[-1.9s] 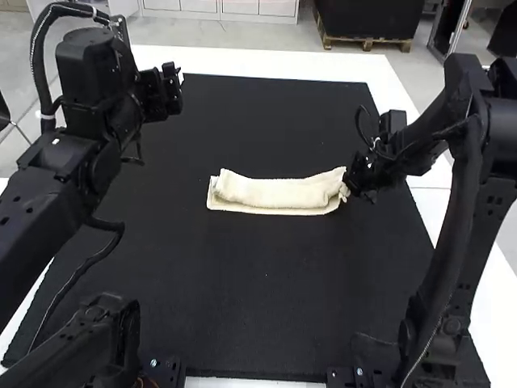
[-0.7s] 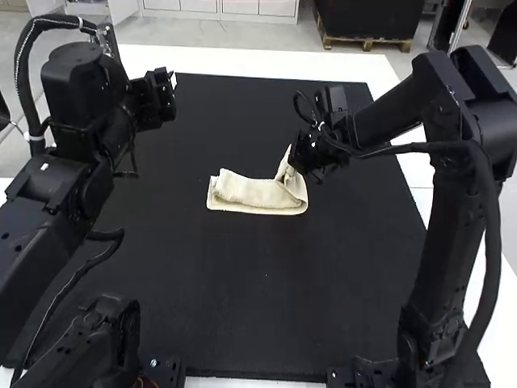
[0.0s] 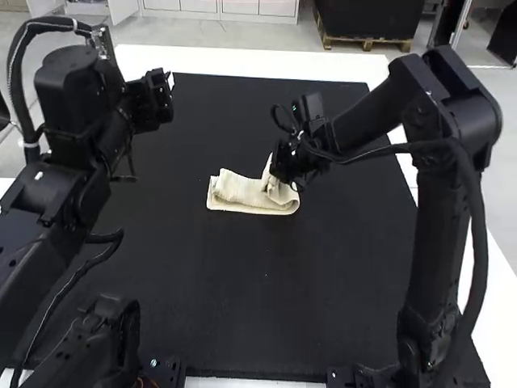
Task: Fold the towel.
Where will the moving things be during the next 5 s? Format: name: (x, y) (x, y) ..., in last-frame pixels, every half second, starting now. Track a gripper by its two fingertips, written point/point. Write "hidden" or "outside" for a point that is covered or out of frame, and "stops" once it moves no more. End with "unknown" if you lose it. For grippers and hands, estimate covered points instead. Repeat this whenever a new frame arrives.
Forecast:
cream towel: (258, 189) (254, 188) (249, 188) (247, 189) (245, 190) (244, 189) (243, 188) stops
robot's right gripper: (269, 168)/(269, 168) (261, 157)/(261, 157) (249, 165)/(249, 165) (237, 171)/(237, 171) (228, 167)/(238, 169) (214, 170)/(239, 175) (204, 164)/(230, 169) (193, 159)/(219, 164) (189, 159)/(214, 164) (206, 150)/(228, 156) (225, 152)/(225, 152)

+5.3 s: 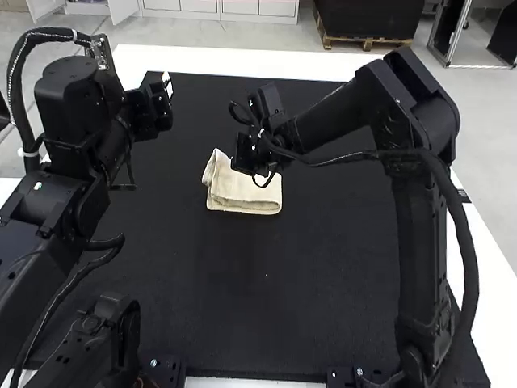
robot's left gripper: (123, 90)/(165, 76) (124, 90)/(166, 76) (124, 90)/(166, 76) (125, 90)/(167, 77) (125, 91)/(167, 78) (126, 92)/(168, 79) (126, 92)/(168, 79) (126, 92)/(168, 79) (124, 92)/(166, 78) (107, 85)/(151, 68) (73, 75)/(122, 54)
robot's right gripper: (231, 158)/(231, 158) (230, 167)/(230, 167) (220, 164)/(220, 164) (212, 166)/(212, 166) (211, 175)/(211, 175) (208, 187)/(208, 187) (208, 186)/(208, 186) (204, 166)/(204, 166) (231, 88)/(231, 88) (328, 20)/(328, 20) (429, 25)/(429, 25)

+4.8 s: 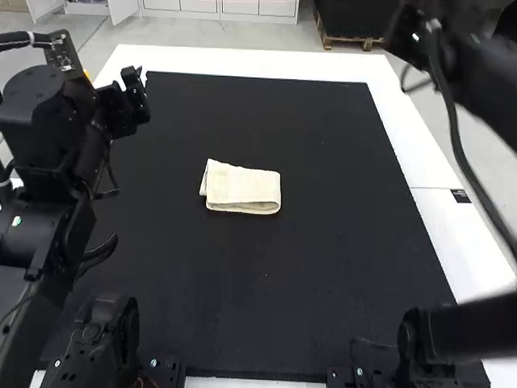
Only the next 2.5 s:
robot's left gripper: (91, 79)/(137, 60) (50, 89)/(105, 70) (72, 96)/(125, 88) (115, 151)/(158, 152) (123, 164)/(164, 165) (124, 165)/(165, 165)
robot's right gripper: (394, 17)/(394, 17) (456, 66)/(456, 66) (444, 109)/(444, 109) (408, 161)/(412, 161) (379, 181)/(418, 183) (378, 181)/(418, 183)

